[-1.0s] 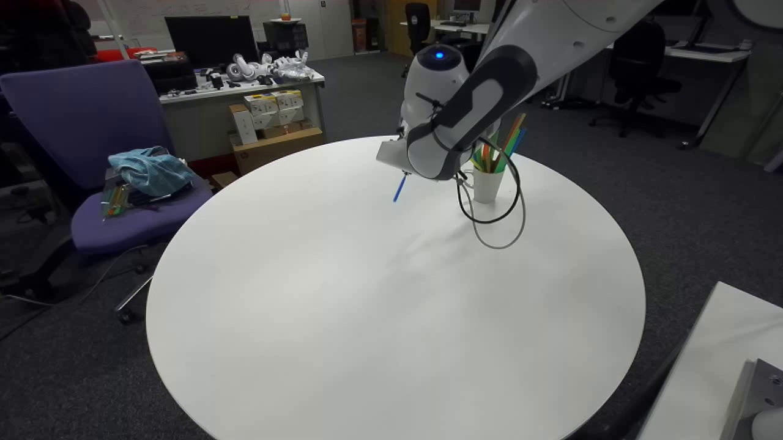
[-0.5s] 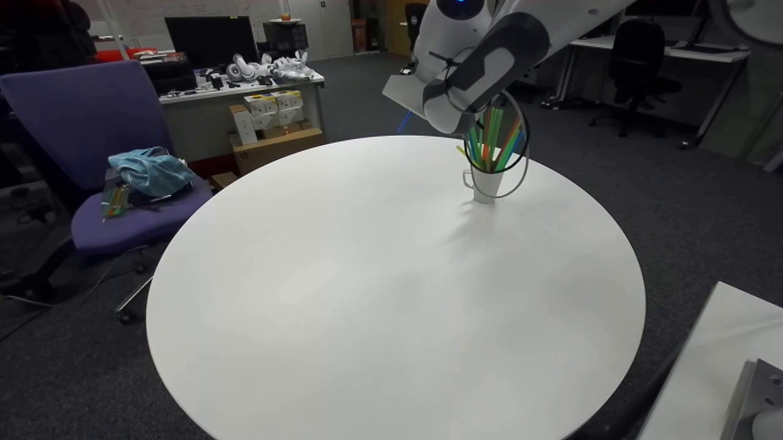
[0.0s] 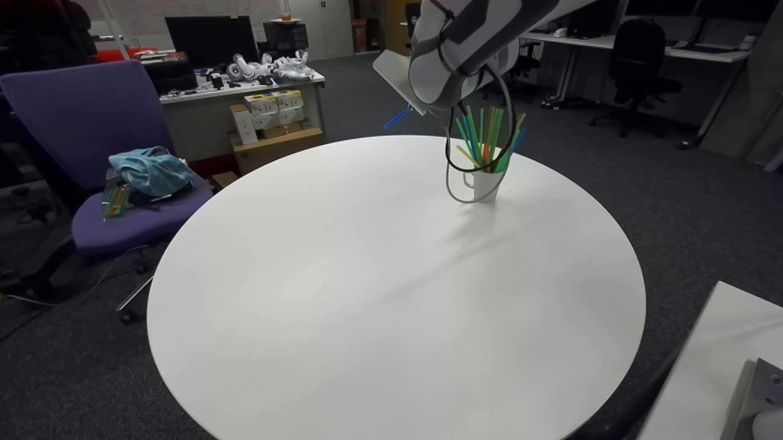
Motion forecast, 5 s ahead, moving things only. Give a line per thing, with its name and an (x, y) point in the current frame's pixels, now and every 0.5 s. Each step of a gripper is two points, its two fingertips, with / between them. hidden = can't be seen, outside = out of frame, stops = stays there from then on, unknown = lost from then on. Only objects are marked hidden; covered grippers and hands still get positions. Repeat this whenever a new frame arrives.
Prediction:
blue straw: (412, 108) (426, 108) (434, 106) (442, 102) (451, 97) (460, 92) (462, 106) (463, 119) (474, 106) (481, 95) (478, 94)
gripper: (412, 106)/(412, 106) (422, 103)/(422, 102) (435, 109)/(435, 109) (435, 94)/(435, 94) (444, 83)/(444, 83) (462, 86)/(462, 86) (465, 119)/(465, 118) (464, 121)/(464, 121) (475, 112)/(475, 111) (482, 99)/(482, 99) (479, 95)/(479, 95)

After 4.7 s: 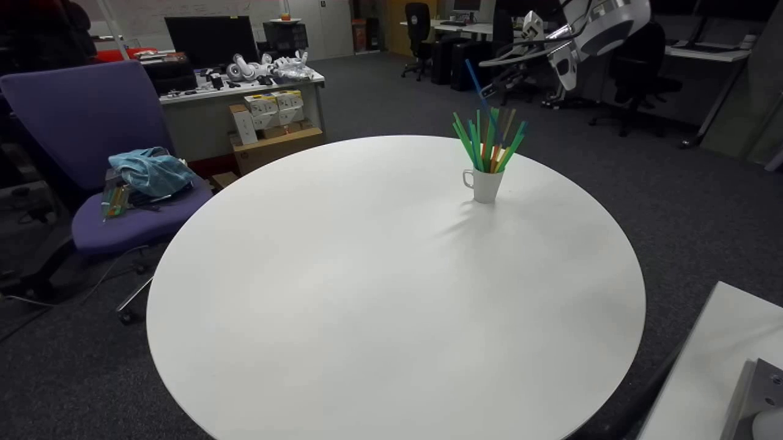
blue straw: (482, 94) (475, 94) (474, 115) (472, 137) (471, 159) stops
gripper: (482, 97)/(482, 97) (476, 99)/(476, 98) (473, 110)/(473, 110) (472, 121)/(472, 120) (476, 124)/(476, 118) (481, 105)/(480, 92) (452, 77)/(441, 59) (435, 60)/(410, 39) (436, 68)/(402, 47) (434, 90)/(393, 76) (446, 96)/(405, 96)

